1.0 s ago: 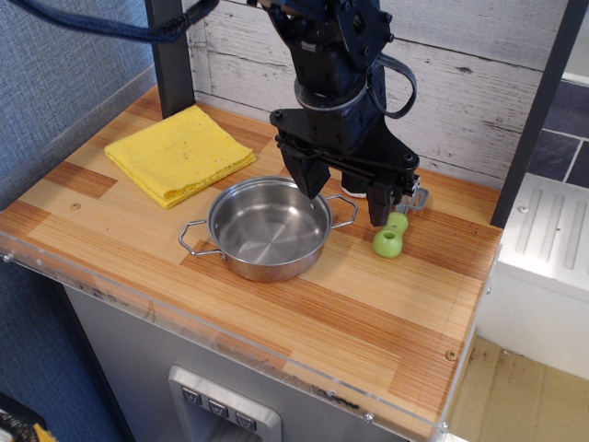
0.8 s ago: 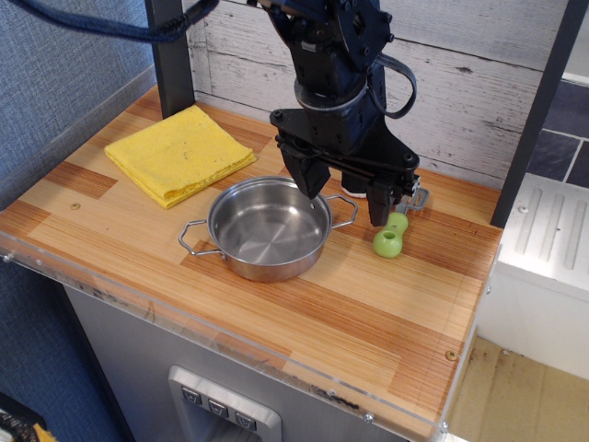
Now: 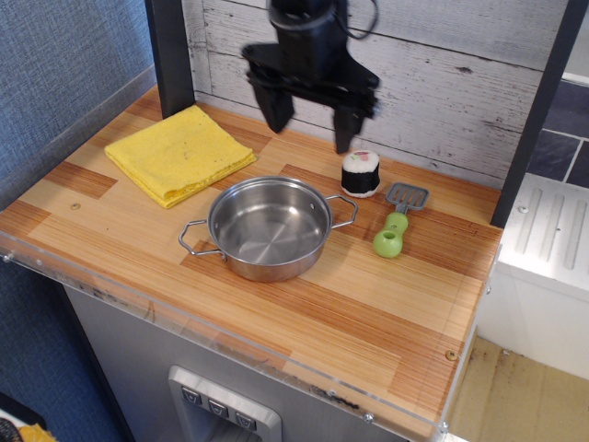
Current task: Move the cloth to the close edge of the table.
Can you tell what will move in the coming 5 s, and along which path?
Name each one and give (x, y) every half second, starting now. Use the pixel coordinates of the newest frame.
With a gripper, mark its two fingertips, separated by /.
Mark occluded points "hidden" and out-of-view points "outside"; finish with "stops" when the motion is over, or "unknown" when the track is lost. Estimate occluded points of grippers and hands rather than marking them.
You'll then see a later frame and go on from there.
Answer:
yellow cloth: (179, 155) (179, 155) (179, 155) (179, 155) (179, 155) (179, 164) (175, 199) (153, 219) (137, 234) stops
black gripper: (277, 132)/(341, 153) (210, 113)/(269, 132) (143, 107)/(200, 121) (130, 137)/(185, 151) (135, 166)/(190, 176) (136, 176)/(193, 186) (134, 212)/(197, 222) (113, 237)/(176, 245) (96, 252)/(160, 261) (110, 186)/(178, 191) (123, 120)/(195, 122)

